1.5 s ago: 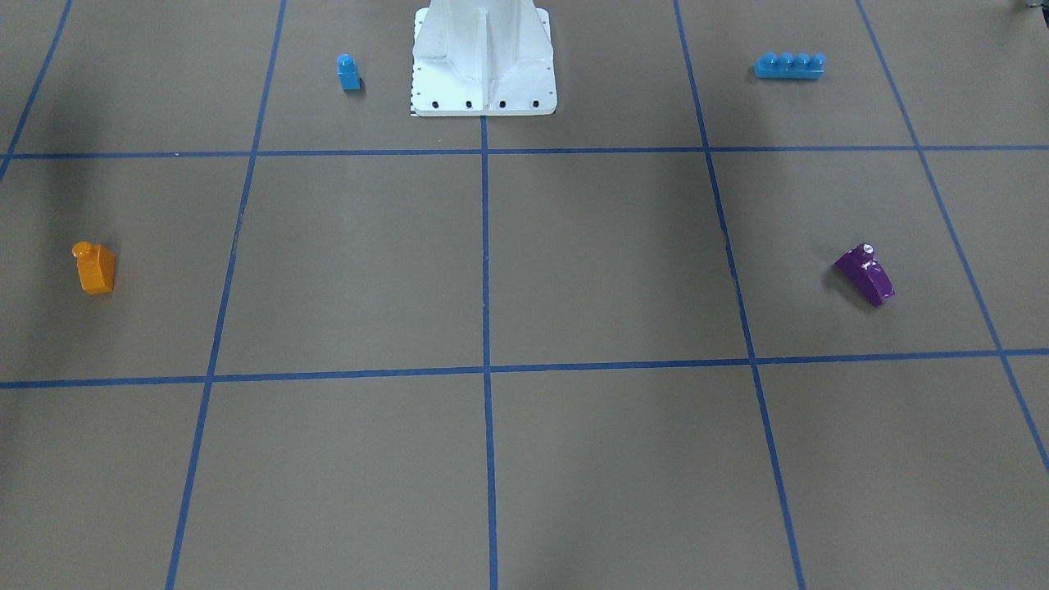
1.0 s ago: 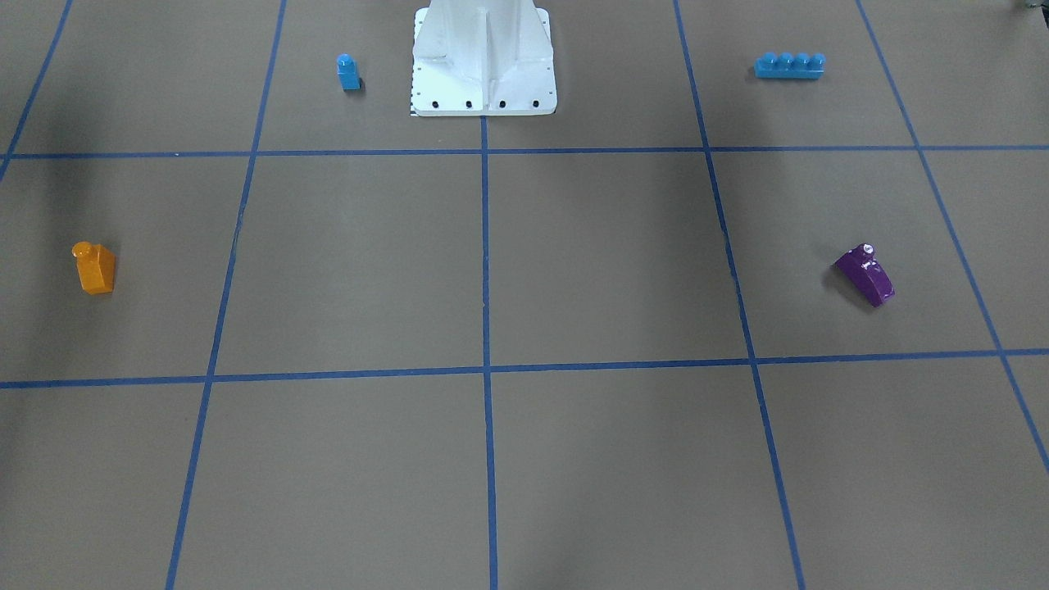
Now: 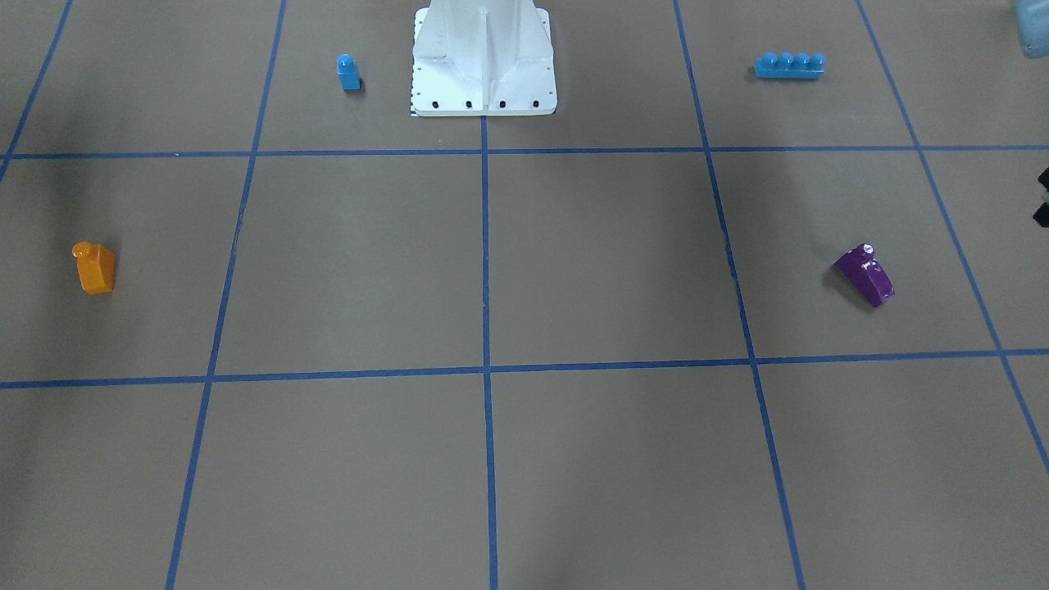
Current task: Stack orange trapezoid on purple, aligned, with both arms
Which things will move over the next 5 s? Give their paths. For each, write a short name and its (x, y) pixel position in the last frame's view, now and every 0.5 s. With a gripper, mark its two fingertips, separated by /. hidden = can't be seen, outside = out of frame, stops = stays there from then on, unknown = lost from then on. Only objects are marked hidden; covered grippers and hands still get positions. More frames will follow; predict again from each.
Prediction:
purple trapezoid block: (865, 275) (865, 275) (865, 275) (865, 275) (865, 275) (861, 276) (855, 277) (781, 276) (672, 273) (563, 271) (513, 267)
robot's left gripper: outside/(1047, 224) (980, 250)/(925, 256) (916, 242)/(865, 253) (896, 252)/(849, 263) (888, 257)/(846, 267) (871, 266)/(853, 270) (859, 265)/(841, 268) (775, 279)/(755, 279) (636, 269)/(615, 267) (552, 258)/(531, 255) (513, 254)/(492, 251)

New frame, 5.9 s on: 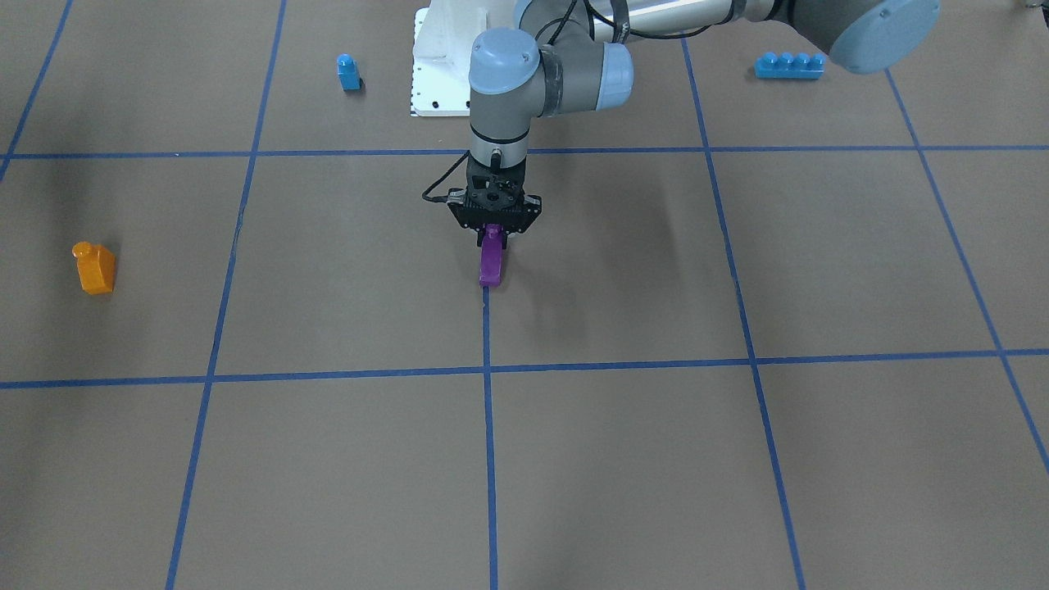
robot's left gripper: (501, 245)/(481, 243) (489, 247)/(469, 246) (490, 248)/(470, 246) (490, 248)/(470, 247) (491, 249)/(471, 247) (494, 248)/(467, 246) (515, 244)/(461, 239) (641, 205)/(581, 191) (879, 212)/(809, 187) outside/(1002, 188) outside/(1023, 172)
robot's right gripper: outside outside outside outside outside outside outside outside outside (54, 239)/outside (85, 250)/(19, 259)

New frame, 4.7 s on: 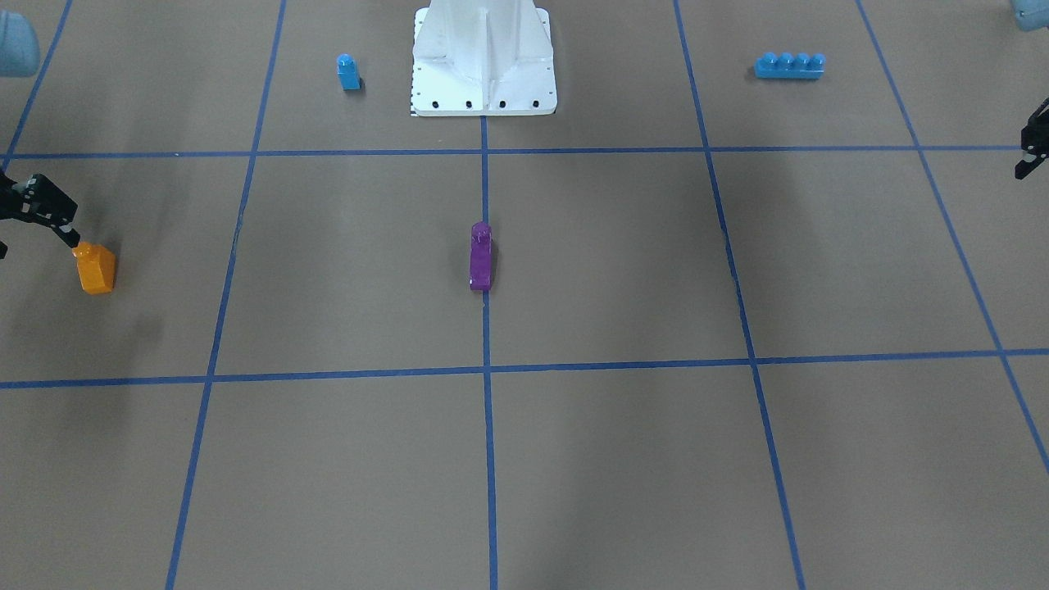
orange trapezoid block: (95, 267) (95, 267) (95, 267) (95, 267) (95, 267) (96, 267) (115, 273) (151, 275) (239, 267) (345, 257) (452, 248)
robot's left gripper: outside/(1020, 178) outside/(1023, 171) outside/(1023, 170) outside/(1022, 171) outside/(1022, 170) outside/(1022, 169) outside/(1023, 168) outside/(1024, 168) outside/(1036, 168) outside outside/(1047, 161)
robot's right gripper: (71, 245)/(2, 255) (90, 252)/(26, 260) (100, 255)/(42, 262) (113, 260)/(61, 267) (109, 263)/(67, 269) (104, 265)/(70, 270) (106, 268)/(84, 272) (157, 271)/(133, 276) (275, 255)/(250, 259) (435, 247)/(412, 247) (484, 245)/(462, 244)

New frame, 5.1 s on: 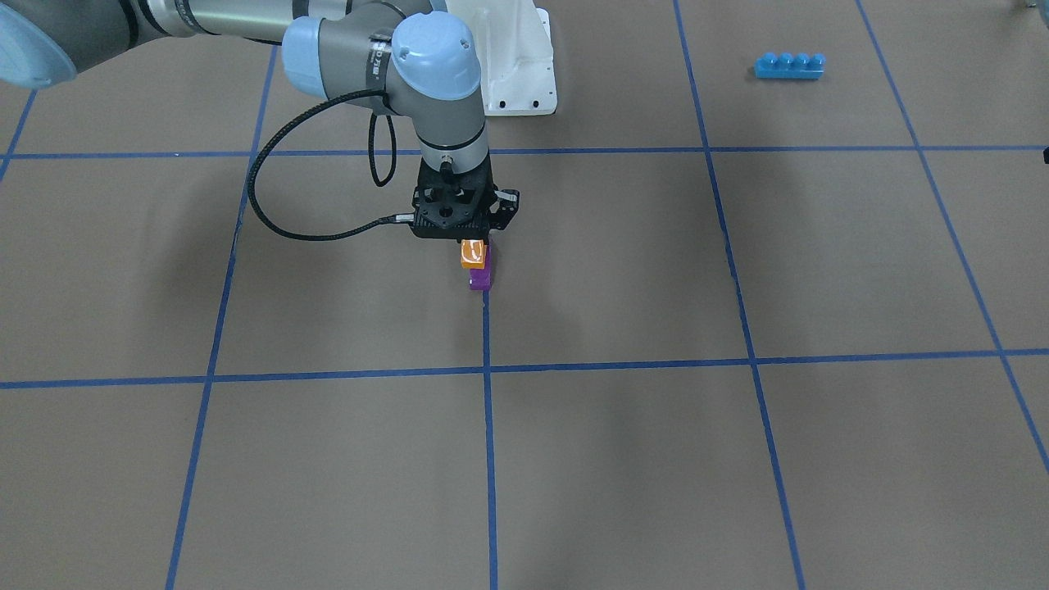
robot's right gripper: (484, 243)/(462, 242) (489, 231)/(467, 229) (487, 234)/(465, 233) (487, 235)/(466, 234) (485, 237)/(464, 237) (489, 233)/(468, 234) (488, 236)/(467, 236) (504, 232)/(452, 232) stops

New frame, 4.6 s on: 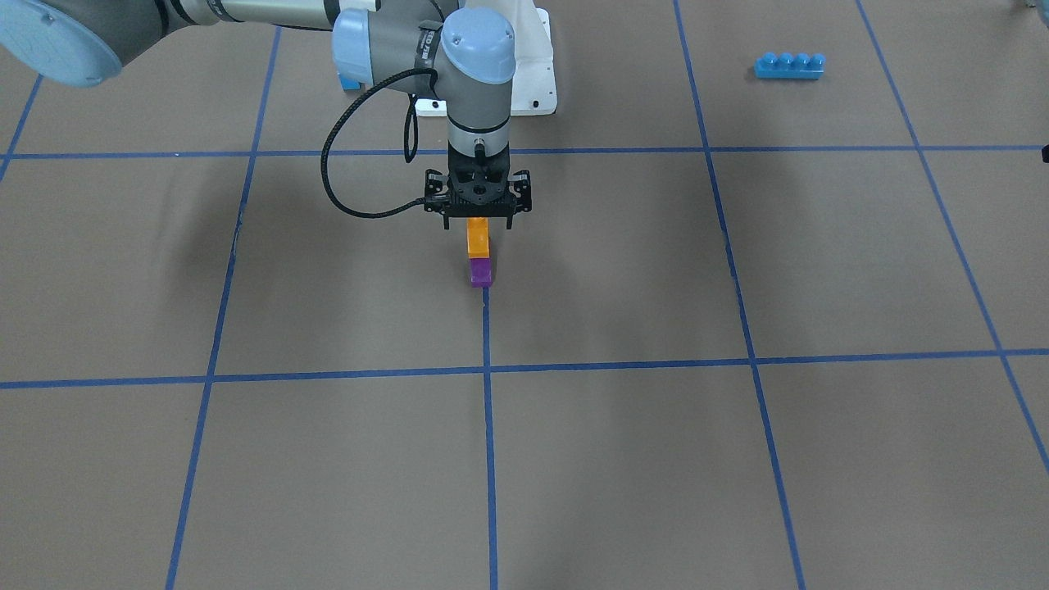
robot's left gripper: outside/(1047, 160) outside/(1042, 164) outside/(1046, 185) outside/(1047, 194) outside/(1036, 184) stops

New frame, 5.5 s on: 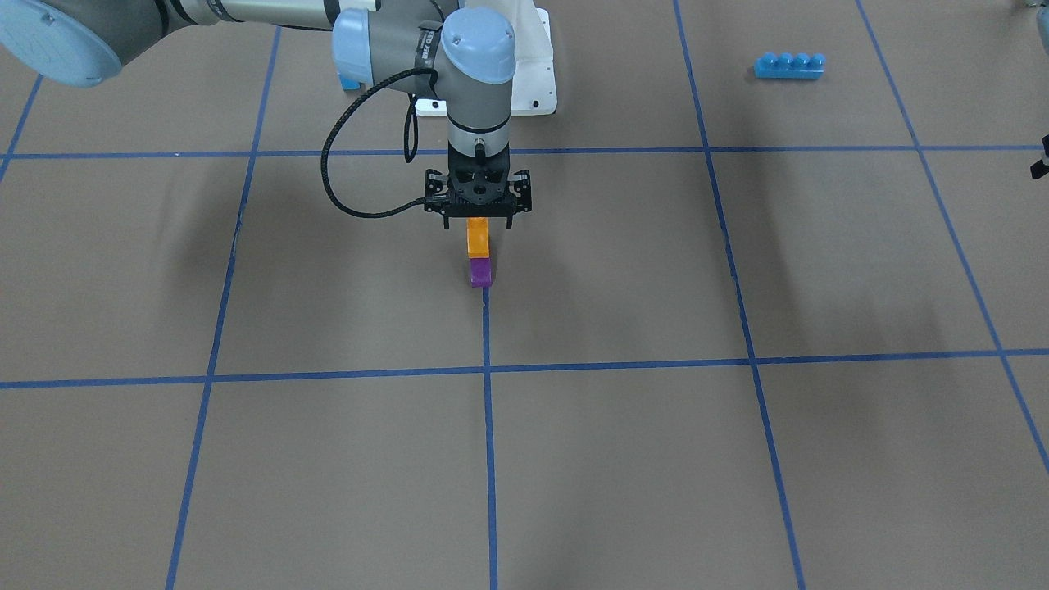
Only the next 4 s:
robot's left gripper: outside/(1034, 176) outside/(1035, 175) outside/(1034, 175) outside/(1034, 176) outside/(1032, 168) outside/(1028, 156) outside/(1025, 155) stops

